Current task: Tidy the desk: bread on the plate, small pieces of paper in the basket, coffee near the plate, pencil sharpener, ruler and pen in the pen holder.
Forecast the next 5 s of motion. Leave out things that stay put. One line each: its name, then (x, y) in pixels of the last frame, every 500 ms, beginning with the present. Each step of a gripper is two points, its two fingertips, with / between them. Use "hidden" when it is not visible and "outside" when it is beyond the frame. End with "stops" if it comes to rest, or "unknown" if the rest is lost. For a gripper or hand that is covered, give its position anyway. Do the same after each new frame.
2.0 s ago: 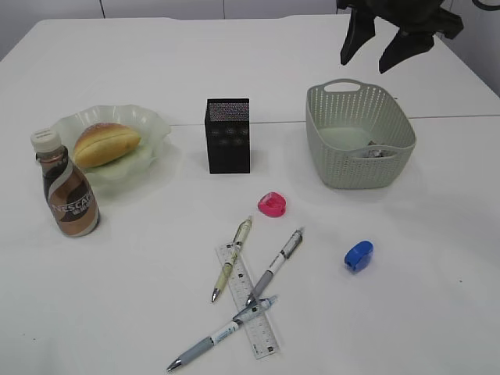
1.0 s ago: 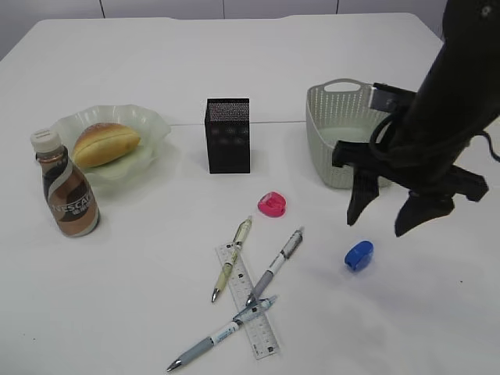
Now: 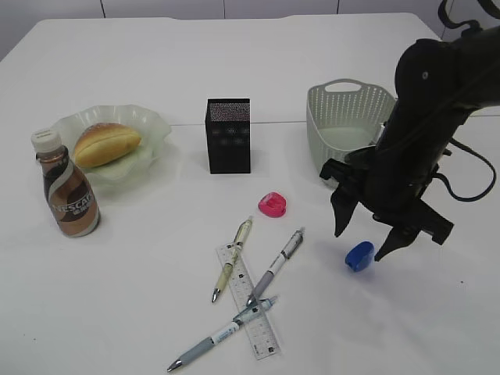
blue pencil sharpener: (359, 256) (359, 256) (359, 256) (359, 256) (359, 256) (357, 256) (356, 256) (357, 256) (358, 257) (360, 248) (360, 245)
robot's right gripper: (340, 234)/(374, 256) (347, 234)/(380, 255) (343, 238)/(374, 260) (341, 247)/(372, 268) (338, 243)/(367, 265) (339, 244)/(367, 265) (345, 250)/(362, 262) (348, 252)/(364, 264) (349, 259)/(365, 270) (350, 259)/(363, 264) (353, 252)/(364, 250)

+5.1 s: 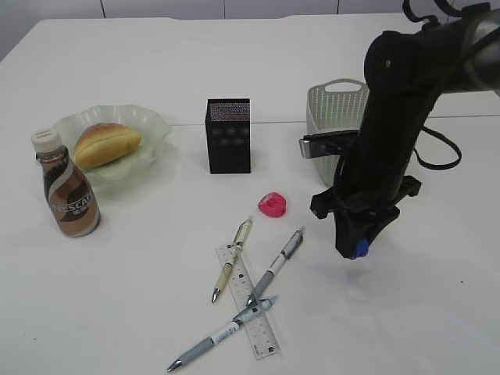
blue pencil sharpener: (359, 245) (327, 155) hidden hidden hidden hidden hidden hidden hidden hidden hidden
robot's right gripper: (346, 252)/(356, 249) (311, 167)/(320, 165) (294, 84)/(304, 81) (239, 73)/(248, 70) (231, 91)/(240, 88) (223, 95)/(245, 90) (206, 84)/(229, 78) (240, 111)/(261, 101) (257, 132)/(276, 120) (260, 157)/(278, 145) (261, 185)/(282, 172)

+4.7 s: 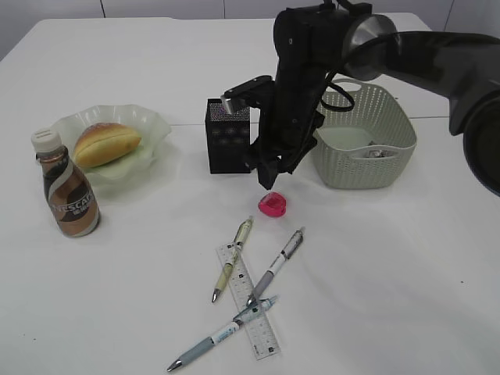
pink pencil sharpener: (273, 205) (273, 205) (273, 205) (273, 205) (273, 205) (274, 205) (274, 205) (274, 206) (272, 202) (263, 204) (252, 144)
robot's right gripper: (266, 179)/(284, 167) (260, 186)/(281, 172) (261, 190)/(283, 174) (262, 202)/(283, 185) (260, 203)/(281, 186) (261, 209)/(282, 193) (261, 214)/(282, 198) (264, 212)/(279, 200) (264, 205)/(276, 196) (252, 206)/(266, 199) (251, 171)/(266, 164)

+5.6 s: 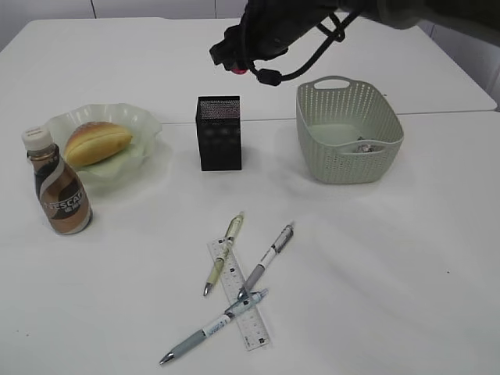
robot's right gripper: (232, 63)/(250, 56) (229, 53)/(247, 48) (215, 70)/(233, 65) (217, 90)/(233, 84) (214, 93)/(236, 86) (211, 77)/(236, 70) (227, 61)/(258, 60) (212, 125)/(256, 125) (196, 208)/(239, 200) (220, 241)/(261, 228) (220, 276)/(260, 259)

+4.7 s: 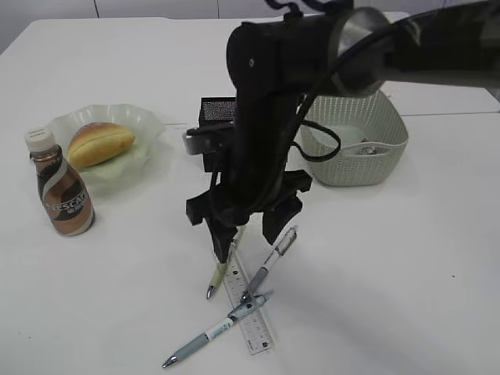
robot's right gripper: (221, 252)/(263, 238) (222, 279)/(262, 262) (214, 290)/(251, 266) (210, 275)/(247, 251) (212, 280)/(248, 255) (213, 280)/(248, 254) (215, 280)/(248, 252) (212, 283)/(244, 255) (215, 281)/(246, 253) stops

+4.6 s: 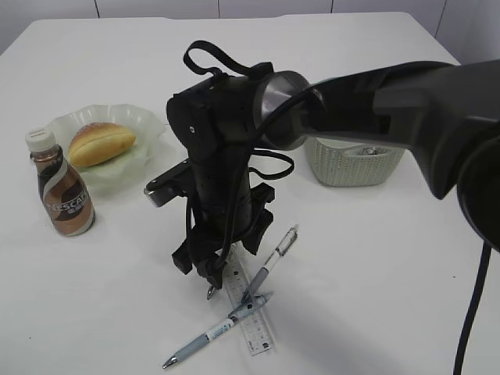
clear plastic ruler: (242, 297) (242, 297) (242, 297) (242, 297) (242, 296) (243, 294) (243, 292) (234, 270) (245, 244) (244, 205) (222, 107)
robot's right gripper: (216, 280)/(247, 252) (219, 283)/(247, 256) (221, 291)/(249, 264) (222, 294)/(249, 267) (220, 295)/(248, 269) (221, 297)/(242, 279) (221, 291)/(237, 278) (211, 272)/(228, 261) (233, 251)/(251, 238) (226, 220)/(242, 206) (200, 121)/(219, 109)

